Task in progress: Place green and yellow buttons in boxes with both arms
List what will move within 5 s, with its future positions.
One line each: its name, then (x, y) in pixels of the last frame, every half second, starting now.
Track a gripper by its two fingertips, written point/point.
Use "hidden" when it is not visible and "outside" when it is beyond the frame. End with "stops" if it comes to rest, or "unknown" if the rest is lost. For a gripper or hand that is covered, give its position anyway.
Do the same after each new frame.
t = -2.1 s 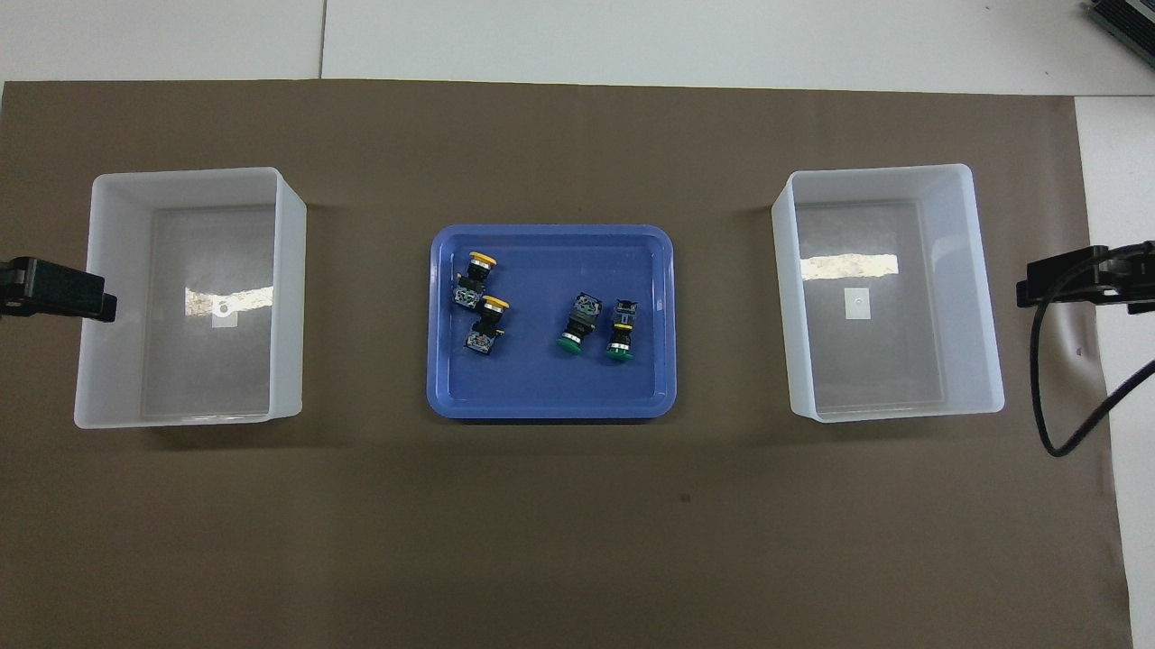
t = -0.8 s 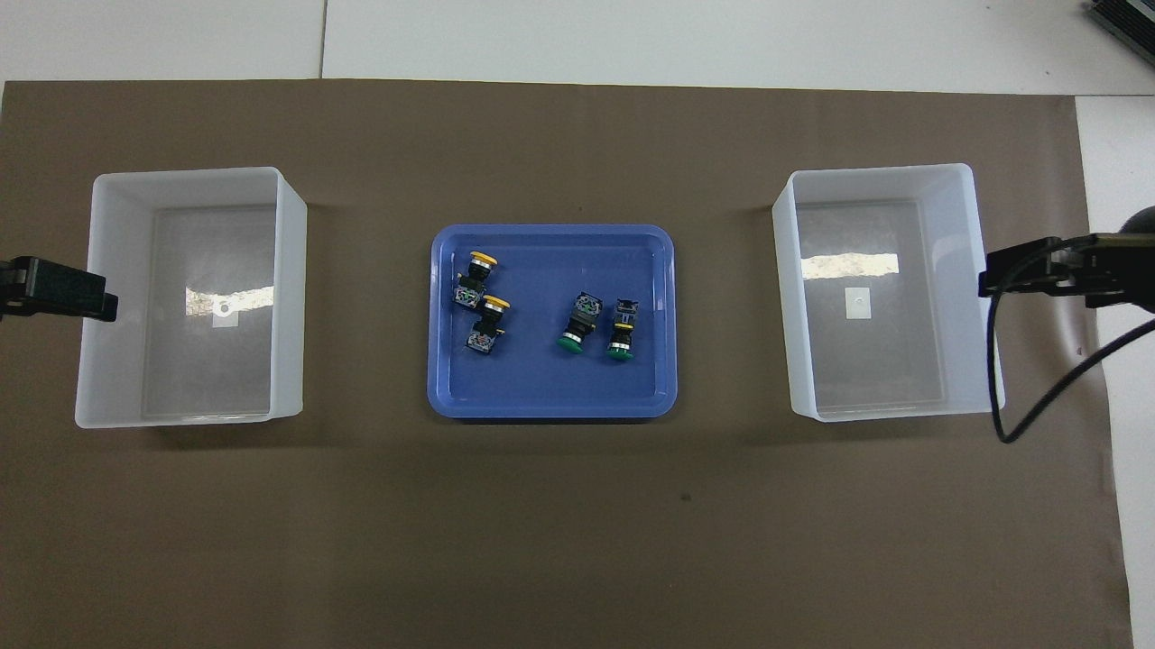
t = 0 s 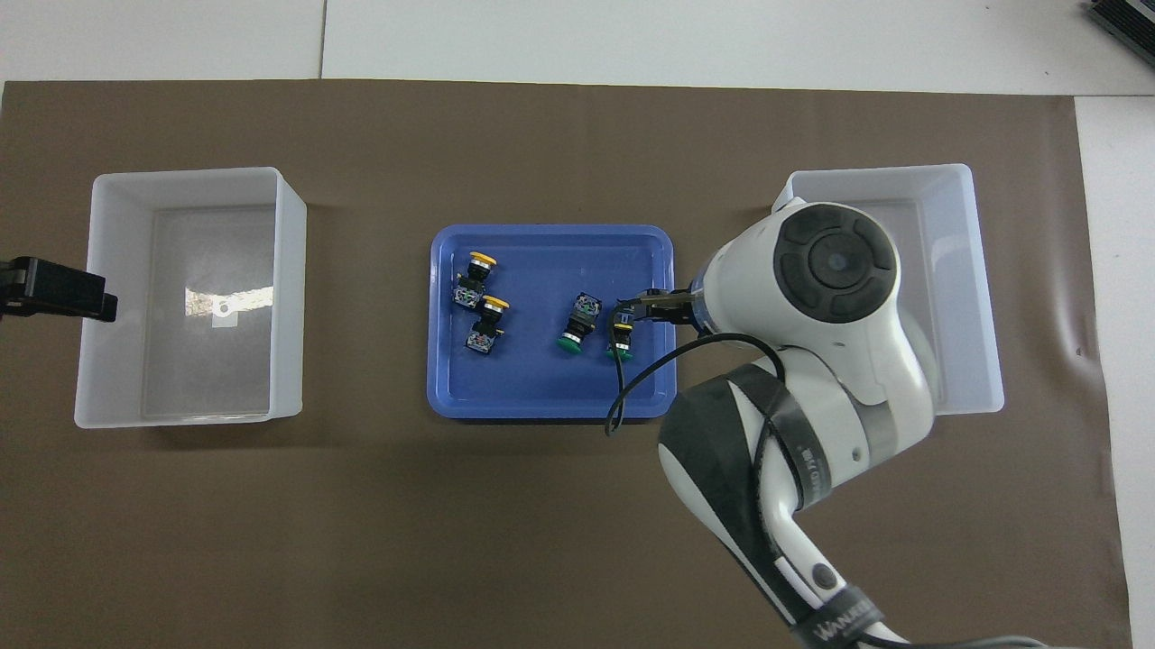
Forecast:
green push button: (621, 330) (621, 330) (621, 330) (621, 330) (617, 334) (629, 313) (899, 223) (910, 255) (870, 285) (875, 285) hidden
robot's left gripper: (103, 308)/outside (103, 308)/outside (103, 308)/outside (103, 308)/outside (103, 308)/outside (103, 308)/outside (202, 284)/(103, 276) (424, 312)/(348, 295) (526, 343)/(462, 329) (520, 350)/(458, 337) (513, 345)/(462, 336)
robot's right gripper: (689, 318)/(621, 320) (672, 336)/(628, 342) (662, 331)/(618, 336) (653, 347)/(612, 353) (636, 354)/(609, 357) (714, 295)/(682, 295) (928, 251)/(896, 251) (902, 289)/(875, 289) (916, 284)/(862, 284) (889, 261)/(820, 256) (733, 288)/(668, 267)

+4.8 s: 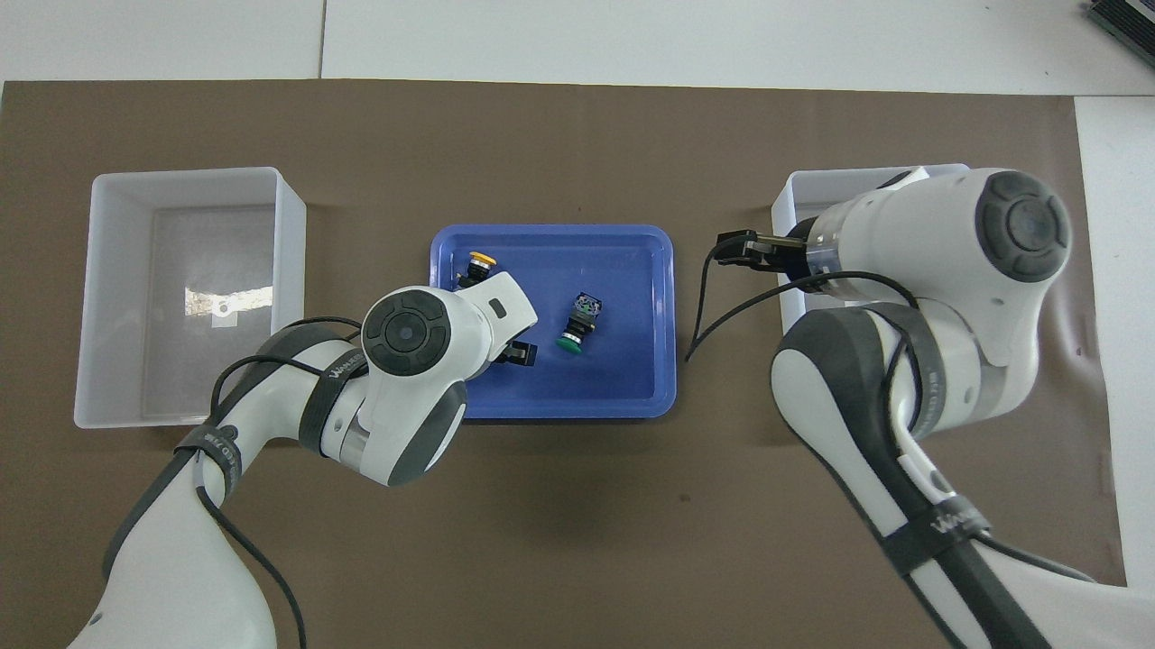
green push button: (579, 323) (579, 323) (579, 323) (579, 321) (640, 307) (736, 284) (832, 262) (859, 281) (845, 309) stops
robot's left gripper: (516, 349)/(456, 338) (500, 345)/(474, 340) (466, 337)/(438, 332) (350, 301)/(318, 301) (186, 260)/(153, 261) (175, 260)/(143, 258) (233, 259)/(198, 255) (226, 244)/(155, 236) (314, 259)/(239, 245) (422, 280)/(352, 263) (496, 289)/(434, 275)
robot's right gripper: (794, 270)/(726, 257) (660, 327)/(603, 294) (632, 356)/(583, 317) (609, 351)/(563, 311) (597, 347)/(568, 324) (642, 305)/(624, 291) (805, 266)/(782, 260) (888, 300)/(866, 300) (895, 299)/(843, 294) (997, 263)/(916, 254) (1146, 295)/(1042, 279)

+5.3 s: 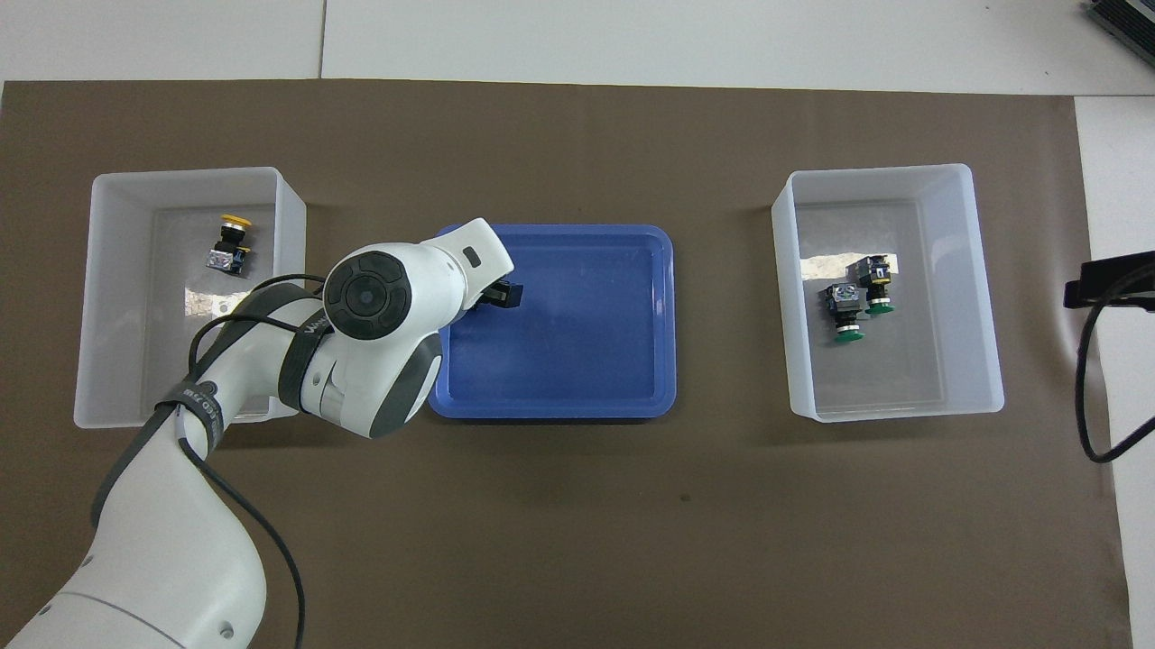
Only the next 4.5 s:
yellow push button: hidden hidden hidden hidden (239, 231) (179, 251) (231, 259) (253, 261) stops
robot's left gripper: (503, 287)/(442, 274) (497, 291)/(457, 283) (473, 276)/(445, 272) (325, 228)/(293, 231) (188, 226)/(156, 232) (209, 268)/(178, 269) (255, 263)/(217, 263) (251, 254)/(181, 253) (196, 279)/(114, 277) (108, 271)/(6, 269)
robot's right gripper: outside/(1083, 299) outside/(1066, 302) outside/(1054, 304) (1153, 316)/(1049, 305) (1153, 316)/(1049, 306) (1153, 318)/(1048, 307) (1153, 320)/(1050, 309) outside/(1052, 311) outside/(1057, 312) (1149, 322)/(1045, 311)

